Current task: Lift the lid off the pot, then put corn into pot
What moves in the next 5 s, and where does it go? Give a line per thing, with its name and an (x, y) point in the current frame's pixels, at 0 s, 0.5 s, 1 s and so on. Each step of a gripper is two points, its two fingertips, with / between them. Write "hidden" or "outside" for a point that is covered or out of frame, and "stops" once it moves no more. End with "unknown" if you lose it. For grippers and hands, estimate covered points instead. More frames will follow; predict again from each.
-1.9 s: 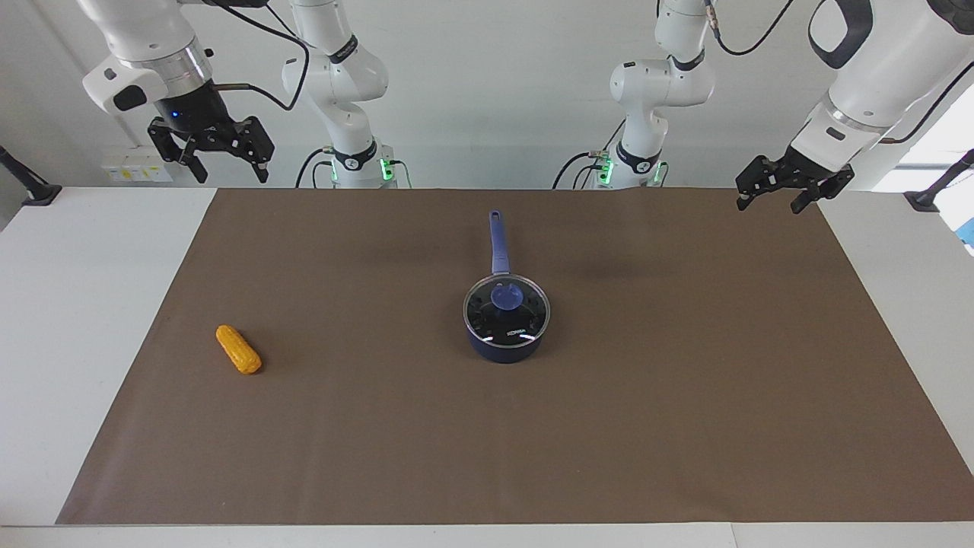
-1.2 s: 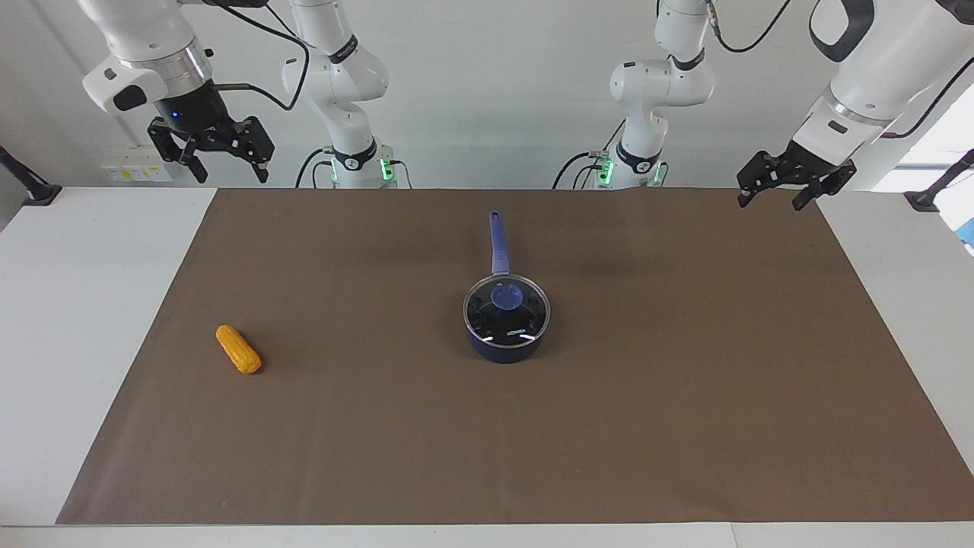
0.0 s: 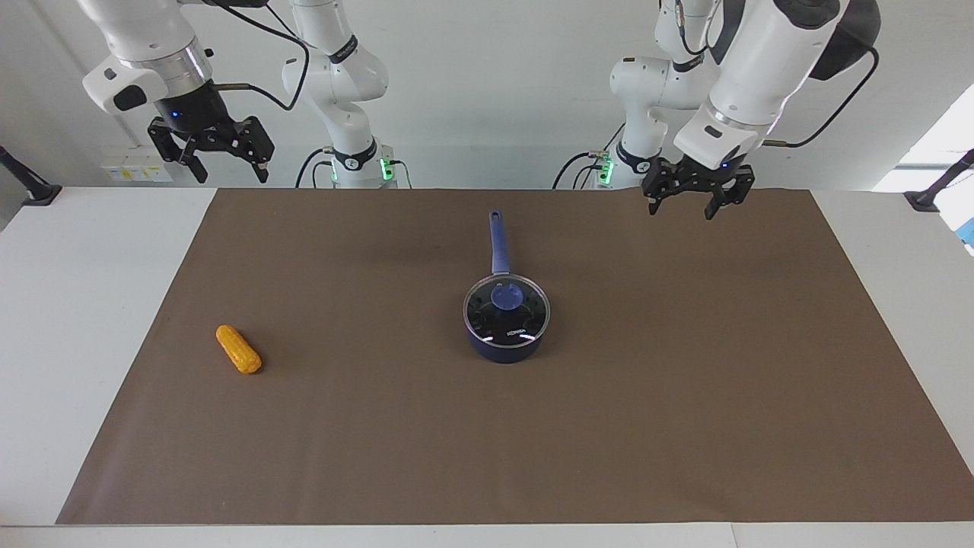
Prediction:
glass lid with blue knob: (507, 307) (507, 307) (507, 307) (507, 307) (507, 307) (507, 307) (507, 307) (507, 307) (508, 306) (511, 303) (552, 304)
robot's left gripper: (656, 211)/(708, 215) (578, 243)/(627, 244) (517, 279)/(563, 276) (488, 292)/(532, 288) (486, 302)/(530, 296) (486, 306)/(530, 300) (487, 309)/(530, 302) (488, 309)/(529, 303) (498, 310)/(519, 307) (502, 305)/(523, 302) (536, 305)/(557, 300)
robot's right gripper: (206, 179)/(262, 179) (206, 179)/(262, 179) (205, 179)/(262, 179) (206, 213)/(261, 213) (190, 290)/(242, 282) (195, 344)/(240, 322) (210, 361)/(249, 333) (215, 366)/(254, 337) (223, 365)/(255, 341) (233, 360)/(249, 349) (233, 342)/(253, 335)

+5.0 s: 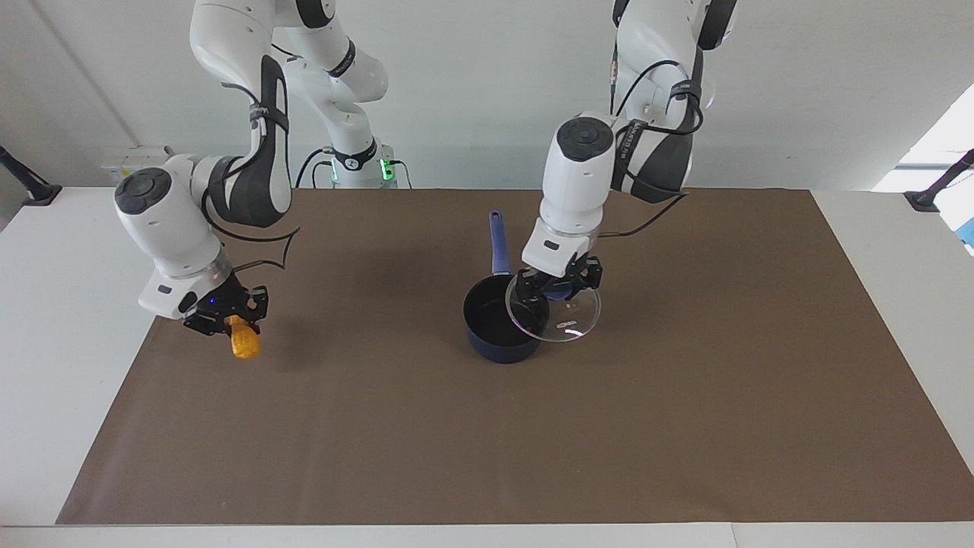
glass lid with blue knob: (554, 304) (622, 320) (686, 317) (710, 320) stops
yellow corn cob: (242, 335) (289, 298) (383, 289) (460, 303) (503, 316) (504, 323) (501, 321) (504, 318) (496, 320) (514, 321) (512, 320)
robot's left gripper: (541, 306)/(562, 301) (613, 324)/(634, 321) (675, 320)/(696, 321) (701, 322)/(721, 324) (700, 321)/(720, 323) (694, 316)/(737, 321) (716, 287)/(764, 289) (739, 236)/(790, 238) (753, 203)/(806, 204) (752, 189)/(805, 191) (752, 189)/(805, 191)
robot's right gripper: (235, 339)/(254, 333) (284, 298)/(305, 295) (376, 288)/(396, 287) (453, 302)/(472, 303) (496, 315)/(514, 316) (495, 321)/(513, 323) (493, 322)/(510, 323) (498, 318)/(515, 319) (489, 313)/(524, 316) (479, 315)/(522, 318) (402, 300)/(452, 302)

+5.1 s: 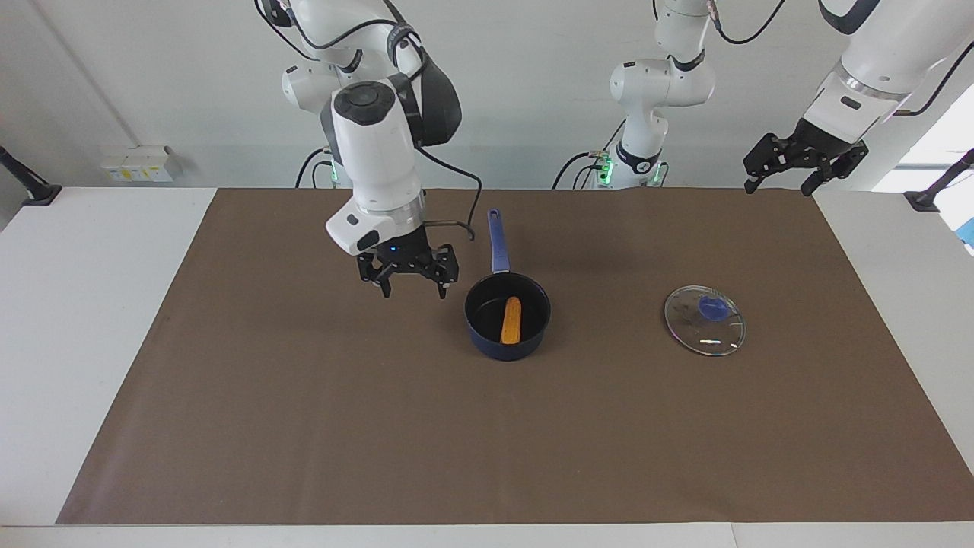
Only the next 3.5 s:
robot's right gripper: (388, 293)/(439, 294) (298, 255)/(353, 252) (257, 214)/(313, 210) (259, 211)/(315, 206) (234, 199)/(289, 194) (216, 191)/(274, 189) (213, 186)/(271, 184) (203, 184)/(262, 185)

